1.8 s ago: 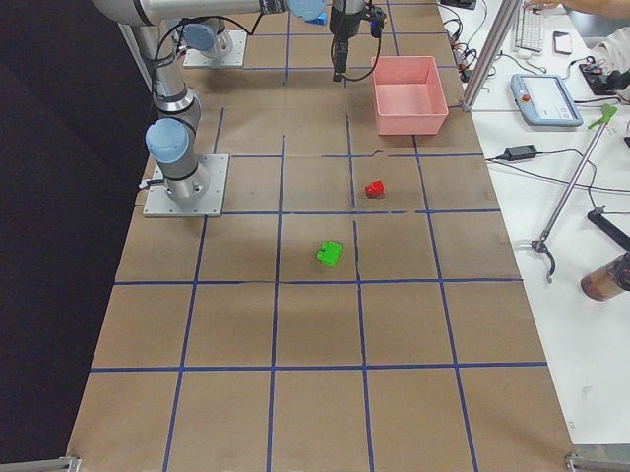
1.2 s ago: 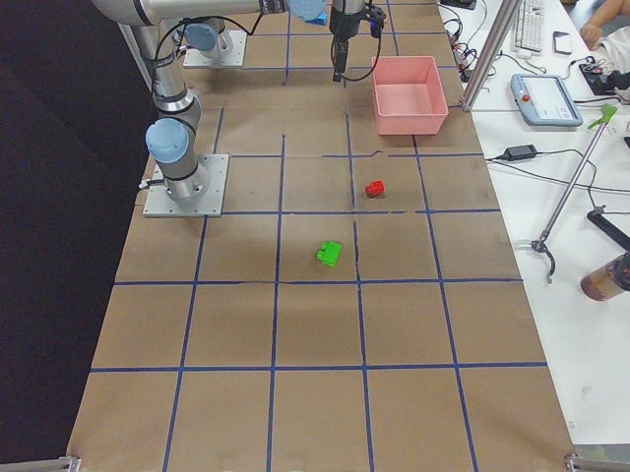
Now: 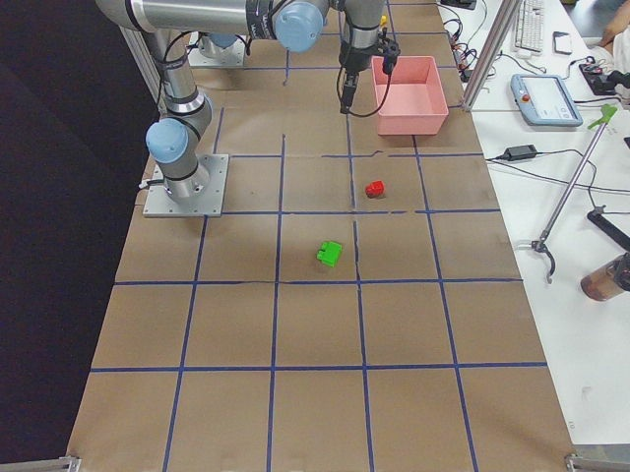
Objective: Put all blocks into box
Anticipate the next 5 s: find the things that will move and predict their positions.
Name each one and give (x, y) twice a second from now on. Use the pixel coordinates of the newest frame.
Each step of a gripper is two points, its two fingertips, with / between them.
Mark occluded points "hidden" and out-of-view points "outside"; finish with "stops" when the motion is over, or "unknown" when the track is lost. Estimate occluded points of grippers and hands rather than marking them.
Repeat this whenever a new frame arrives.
green block: (330, 253) (330, 253) (330, 253) (330, 253) (330, 253) (330, 253) (331, 254) (332, 254) (343, 249) (354, 245) (365, 209)
blue block: hidden hidden (315, 18) (315, 18) (315, 18) (315, 18) (316, 17) (322, 9) (352, 24) (382, 40) (390, 58)
robot's left gripper: outside outside (330, 2)/(325, 11) (331, 6)/(324, 14) (325, 8)/(318, 16) (322, 14)/(315, 22) (323, 16)/(317, 23) (331, 9)/(326, 15) (367, 8)/(358, 12) (395, 33)/(382, 37) (401, 63)/(387, 67)
robot's right gripper: (349, 92)/(344, 114) (360, 145)/(351, 170) (365, 199)/(353, 224) (353, 223)/(341, 246) (343, 235)/(331, 257) (338, 242)/(326, 264) (337, 243)/(324, 265) (333, 243)/(321, 264) (333, 246)/(324, 262) (348, 244)/(339, 261) (375, 204)/(370, 222)

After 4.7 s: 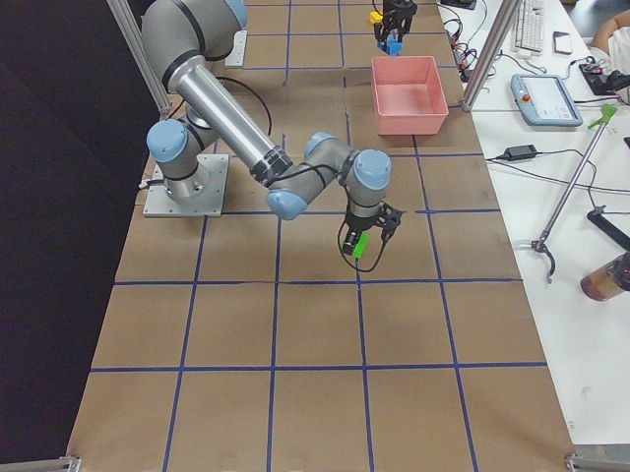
green block: (357, 244) (370, 191) (382, 138) (389, 113) (394, 103) (399, 92) (398, 99) (397, 105) (397, 109) hidden hidden
blue block: (392, 45) (389, 65) (387, 85) (386, 91) (386, 91) (386, 91) (386, 91) (386, 91) (386, 91) (386, 91) hidden
yellow block: (377, 18) hidden hidden hidden hidden hidden hidden hidden hidden hidden (392, 54)
robot's left gripper: (399, 45)/(386, 49) (402, 64)/(386, 68) (407, 42)/(387, 50) (395, 5)/(381, 13) (392, 2)/(379, 11) (388, 10)/(375, 18) (383, 18)/(371, 25) (381, 20)/(373, 25) (383, 15)/(374, 20) (392, 30)/(384, 37) (396, 52)/(392, 61)
robot's right gripper: (357, 236)/(349, 253) (381, 183)/(378, 201) (387, 126)/(389, 142) (388, 99)/(389, 114) (398, 79)/(399, 92) (400, 88)/(402, 100) (401, 80)/(404, 97) (404, 77)/(404, 94) (398, 95)/(401, 114) (388, 133)/(393, 154) (376, 159)/(386, 179)

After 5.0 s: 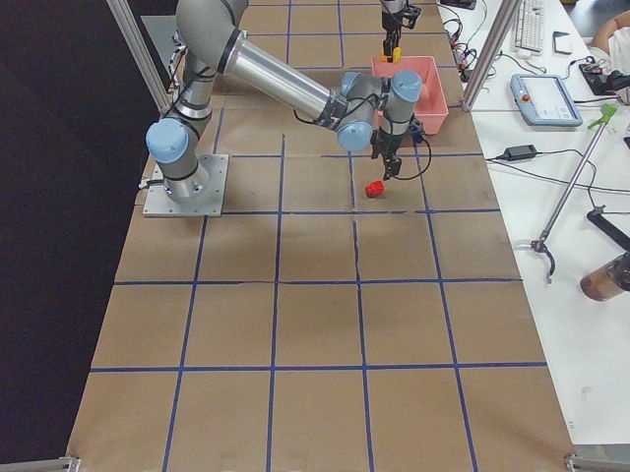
red block: (374, 189) (374, 189) (374, 189) (377, 187) (386, 182) (390, 146) (393, 111) (397, 88) (399, 91) (402, 93) (401, 96)
yellow block: (392, 54) (400, 66) (409, 78) (414, 86) stops
robot's left gripper: (396, 52)/(392, 61) (399, 64)/(394, 75) (390, 43)/(385, 55) (365, 8)/(362, 19) outside outside outside stops
robot's right gripper: (376, 159)/(386, 179) (371, 175)/(382, 194) (369, 179)/(380, 198) (373, 183)/(379, 196) (386, 180)/(389, 187) (408, 141)/(408, 149) (402, 90)/(401, 97) (400, 89)/(399, 96) (403, 92)/(402, 100) (405, 81)/(405, 99) (406, 81)/(405, 99)

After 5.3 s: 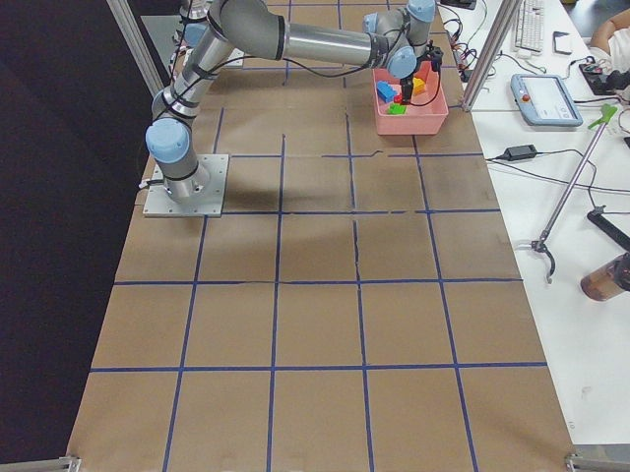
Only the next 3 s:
robot's right gripper: (403, 85)/(404, 103) (402, 90)/(407, 107) (404, 90)/(405, 106) (404, 87)/(404, 105) (397, 85)/(396, 103) (372, 83)/(371, 100) (344, 70)/(342, 88)

